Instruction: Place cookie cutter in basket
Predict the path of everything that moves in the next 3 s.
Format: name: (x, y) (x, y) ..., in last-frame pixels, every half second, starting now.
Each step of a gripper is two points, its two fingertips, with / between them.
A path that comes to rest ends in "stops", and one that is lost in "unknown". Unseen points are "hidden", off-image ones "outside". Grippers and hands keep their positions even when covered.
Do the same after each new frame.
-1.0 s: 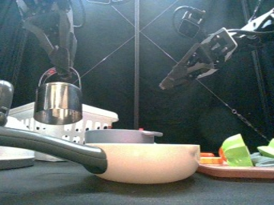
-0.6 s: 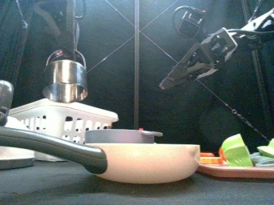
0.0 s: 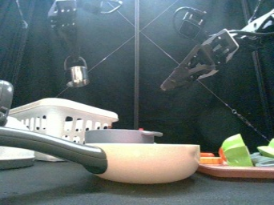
metal cookie cutter with handle: (77, 73) (60, 100) hidden hidden hidden hidden hidden
left gripper: (74, 60)/(77, 61) (56, 92)/(60, 92) (53, 102)/(57, 102) (50, 110)/(55, 110) (47, 118)/(52, 118) (46, 122)/(51, 122) (44, 122)/(54, 122)
right gripper: (161, 87)/(164, 90) (161, 88)/(164, 91) (161, 92)/(164, 95) stops

